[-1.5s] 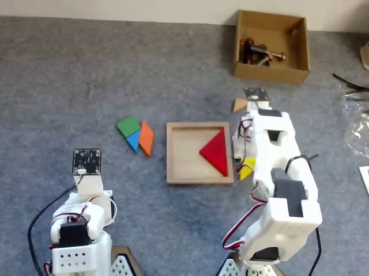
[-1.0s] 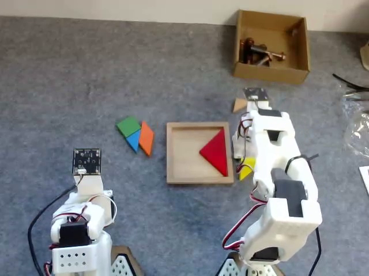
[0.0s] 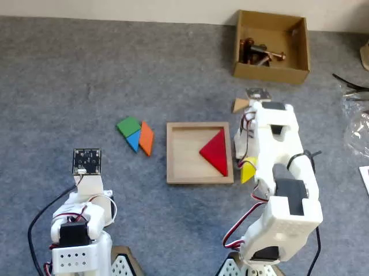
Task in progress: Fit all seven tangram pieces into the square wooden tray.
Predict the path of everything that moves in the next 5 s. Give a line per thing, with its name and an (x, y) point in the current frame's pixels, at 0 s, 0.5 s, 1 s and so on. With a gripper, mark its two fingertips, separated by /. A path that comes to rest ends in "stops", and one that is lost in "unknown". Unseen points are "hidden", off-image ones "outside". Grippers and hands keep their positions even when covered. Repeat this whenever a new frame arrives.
large yellow triangle: (254, 161) (256, 162) (258, 162) (259, 162) (259, 162) (259, 162) (260, 162) (261, 161) stops
right gripper: (244, 155)/(269, 154) (247, 151)/(272, 151) (250, 148)/(274, 149) (249, 151)/(274, 153) (248, 156)/(273, 158) (249, 156)/(273, 159) (250, 155)/(274, 159) (252, 154)/(276, 157) stops

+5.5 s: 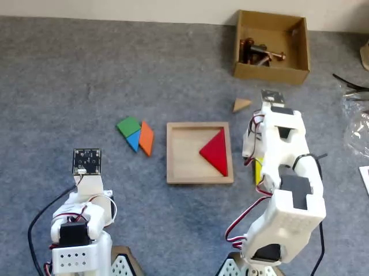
large yellow triangle: (263, 161) (263, 161) (263, 161) (262, 161) (261, 162) (258, 165) (255, 170) stops
right gripper: (253, 155)/(276, 155) (252, 153)/(275, 154) (252, 152)/(274, 153) (252, 152)/(272, 153) (252, 152)/(271, 153) (252, 152)/(269, 153) (253, 151)/(268, 153) (251, 155)/(268, 158) (249, 159)/(268, 163) (247, 163)/(268, 168) (248, 162)/(267, 171)

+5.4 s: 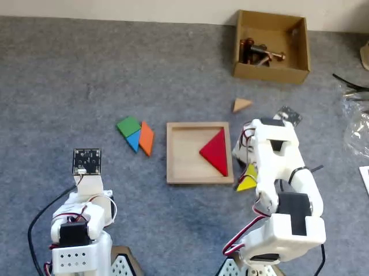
large yellow triangle: (254, 172) (254, 172) (254, 172) (257, 171) (258, 169) (258, 167) (258, 166) (254, 164) (251, 163) stops
right gripper: (248, 161)/(266, 173) (248, 160)/(266, 172) (248, 160)/(266, 172) (248, 162)/(269, 169) (248, 164)/(270, 164) (248, 166)/(269, 162) (247, 167)/(268, 159) (244, 166)/(265, 157) (242, 165)/(262, 154) stops

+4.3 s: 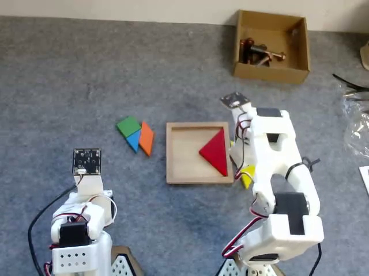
right gripper: (240, 164)/(260, 153) (239, 165)/(260, 154) (239, 167)/(260, 155) (238, 167)/(260, 156) (238, 166)/(260, 156) (238, 165)/(260, 158) (238, 164)/(261, 160) stops

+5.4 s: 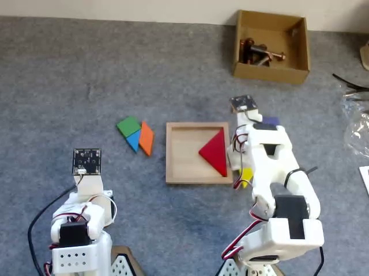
large yellow triangle: (247, 163) (248, 160) (248, 158) (248, 155) (249, 156) (250, 158) stops
right gripper: (238, 166)/(261, 160) (238, 164)/(260, 155) (239, 161)/(260, 151) (238, 161)/(260, 149) (240, 162)/(261, 149) (244, 163)/(265, 150) (245, 166)/(266, 151) (242, 170)/(264, 153) stops

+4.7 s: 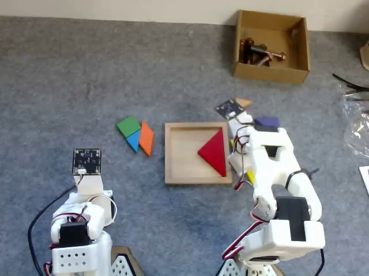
right gripper: (241, 170)/(263, 154) (240, 170)/(263, 154) (240, 171)/(262, 156) (240, 171)/(261, 157) (240, 171)/(260, 158) (241, 169)/(261, 156) (243, 166)/(262, 153) (244, 163)/(264, 149) (248, 161)/(268, 148) (248, 164)/(267, 149) (245, 168)/(262, 151)

